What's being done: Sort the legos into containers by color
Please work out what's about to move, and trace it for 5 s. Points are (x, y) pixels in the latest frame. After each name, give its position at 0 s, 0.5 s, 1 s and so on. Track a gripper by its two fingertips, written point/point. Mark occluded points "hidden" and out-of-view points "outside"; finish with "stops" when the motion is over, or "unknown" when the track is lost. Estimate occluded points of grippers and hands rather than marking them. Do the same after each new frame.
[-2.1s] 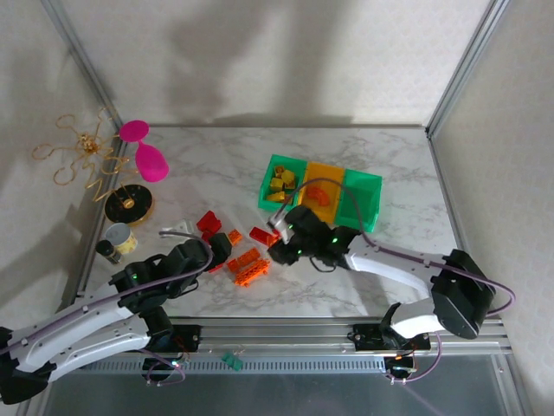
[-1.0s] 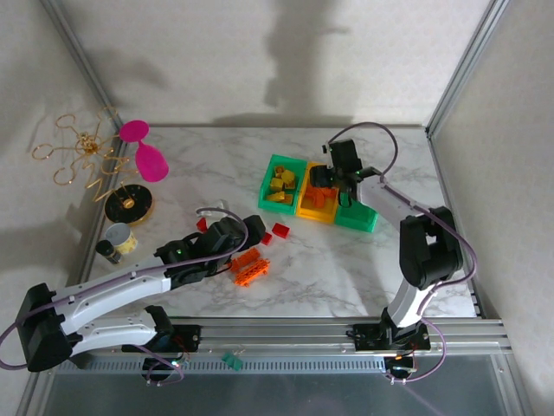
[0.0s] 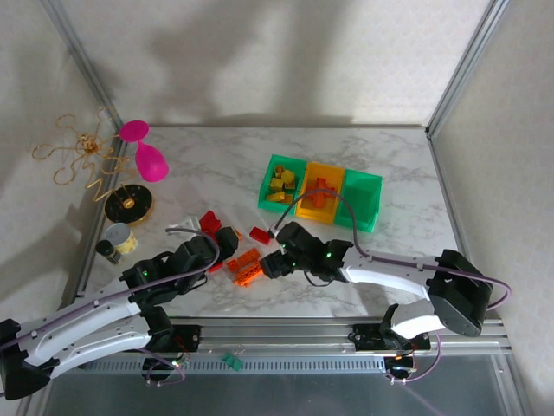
large orange lego piece: (252, 272) (252, 273) (253, 276) (267, 283) (273, 285) (277, 286) (280, 287) hidden hidden hidden hidden
robot's left gripper: (203, 245)/(229, 231) (197, 249)/(223, 235) (194, 249)/(219, 235) (194, 249)/(220, 235) (192, 248)/(218, 234) (192, 248)/(217, 234) (192, 248)/(218, 234) (204, 249)/(231, 235) (225, 237)/(252, 225) (220, 231)/(246, 218) (200, 244)/(225, 229)
robot's right gripper: (265, 263)/(284, 251) (242, 275)/(269, 266) (244, 268)/(273, 264) (270, 274)/(300, 270) (255, 276)/(283, 277) (268, 277)/(286, 278) (280, 276)/(289, 277) (303, 220)/(313, 222) (315, 175)/(327, 177) (301, 174)/(321, 176) (261, 226)/(286, 219)

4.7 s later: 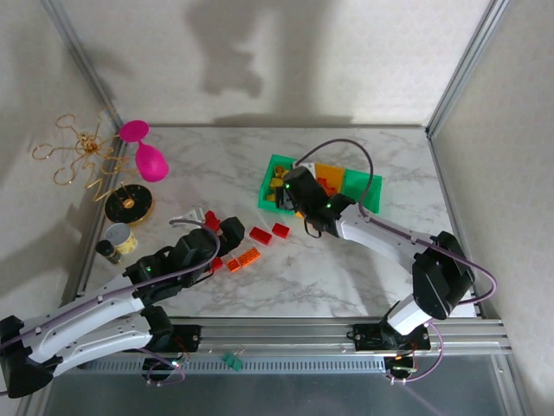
long orange lego brick: (248, 257) (248, 258) (248, 259) (253, 263) (265, 271) hidden hidden hidden hidden hidden (315, 179)
robot's left gripper: (211, 235)/(236, 221) (196, 246)/(220, 231) (194, 247)/(218, 232) (192, 246)/(216, 231) (192, 247)/(216, 231) (192, 247)/(217, 231) (195, 248)/(220, 234) (197, 248)/(222, 233) (214, 242)/(240, 228) (218, 236)/(243, 223) (199, 240)/(223, 224)
robot's right gripper: (283, 192)/(306, 190) (248, 246)/(273, 238) (237, 256)/(267, 251) (244, 250)/(273, 250) (268, 263)/(292, 263) (265, 274)/(288, 273) (277, 275)/(287, 274) (284, 246)/(294, 246) (310, 185)/(320, 187) (303, 175)/(322, 177) (272, 211)/(295, 208)

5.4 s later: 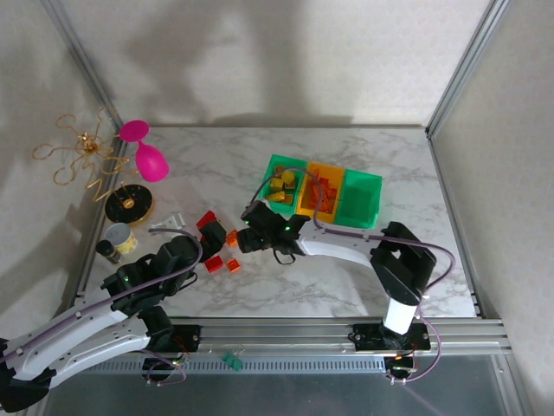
square orange lego brick: (234, 237) hidden hidden hidden hidden hidden (316, 192) stops
robot's left gripper: (192, 241)/(217, 225) (189, 243)/(214, 227) (187, 243)/(212, 228) (189, 240)/(215, 225) (195, 234)/(222, 219) (209, 227)/(236, 213) (207, 224)/(234, 210) (200, 230)/(225, 214) (190, 241)/(214, 224) (183, 244)/(207, 227) (181, 244)/(205, 227)
robot's right gripper: (245, 239)/(268, 232) (227, 242)/(248, 232) (226, 244)/(239, 235) (230, 239)/(242, 232) (266, 207)/(279, 204) (306, 182)/(319, 183) (308, 178)/(327, 178) (279, 199)/(303, 194) (243, 249)/(265, 239) (228, 272)/(246, 262) (228, 268)/(241, 260)

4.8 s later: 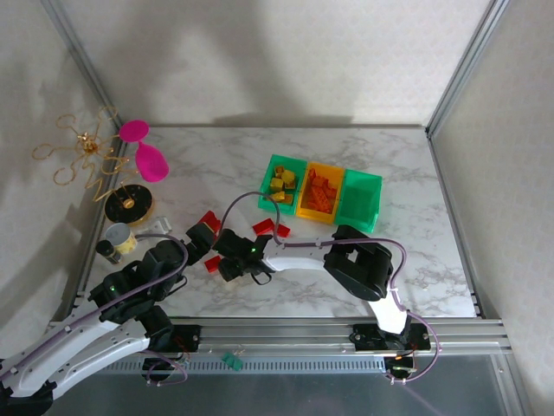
robot's left gripper: (181, 244)/(205, 227) (181, 244)/(205, 227) (186, 240)/(210, 223) (211, 236)/(239, 225) (227, 231)/(255, 223) (222, 227)/(248, 217) (207, 240)/(232, 226) (202, 240)/(227, 225) (201, 240)/(226, 225) (203, 242)/(229, 228) (230, 239)/(258, 231)
robot's right gripper: (226, 270)/(242, 261) (232, 265)/(241, 260) (249, 249)/(257, 246) (302, 198)/(311, 199) (315, 181)/(329, 182) (301, 187)/(318, 187) (275, 230)/(294, 224) (276, 239)/(295, 232) (278, 233)/(289, 229) (280, 230)/(289, 228) (324, 205)/(334, 205)

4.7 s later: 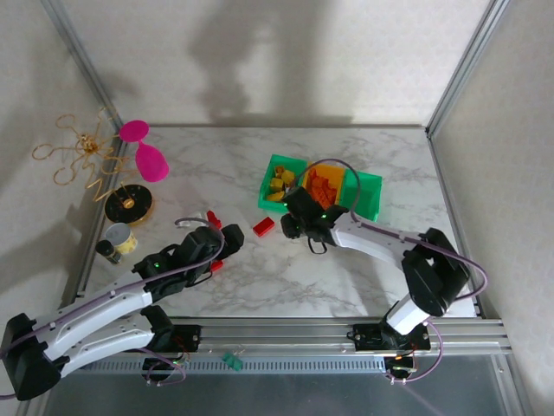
robot's left gripper: (209, 242)/(236, 230) (243, 238)/(272, 231) (253, 235)/(282, 230) (243, 230)/(272, 222) (219, 239)/(247, 229) (212, 243)/(240, 232) (208, 242)/(235, 231) (208, 243)/(235, 231) (211, 241)/(238, 230) (237, 234)/(265, 225) (249, 230)/(278, 223)
robot's right gripper: (288, 224)/(297, 222) (339, 198)/(349, 199) (353, 189)/(367, 192) (326, 183)/(343, 185) (271, 225)/(292, 224) (253, 224)/(279, 226) (258, 223)/(281, 227) (266, 225)/(276, 226) (268, 214)/(277, 214) (327, 189)/(335, 192) (353, 191)/(362, 194)

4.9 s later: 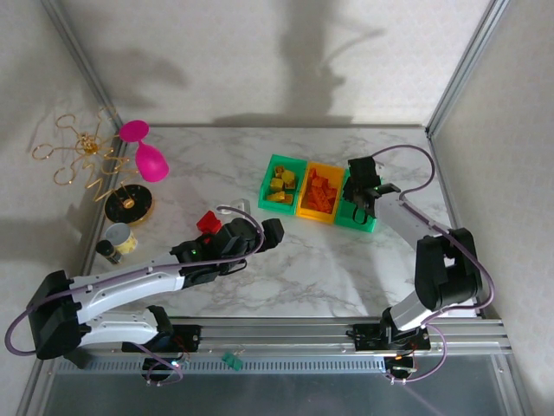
robot's left gripper: (249, 230)/(277, 223) (248, 228)/(276, 222) (230, 230)/(257, 221) (202, 240)/(227, 227) (181, 246)/(209, 233) (174, 245)/(201, 231) (169, 241)/(194, 226) (168, 241)/(193, 226) (171, 240)/(197, 225) (195, 236)/(222, 222) (220, 232)/(248, 221)
robot's right gripper: (353, 190)/(361, 193) (347, 187)/(363, 193) (301, 202)/(321, 203) (242, 240)/(264, 234) (205, 255)/(227, 245) (200, 261)/(221, 252) (203, 264)/(220, 257) (207, 264)/(219, 259) (222, 256)/(234, 252) (287, 207)/(300, 208) (346, 188)/(358, 192)

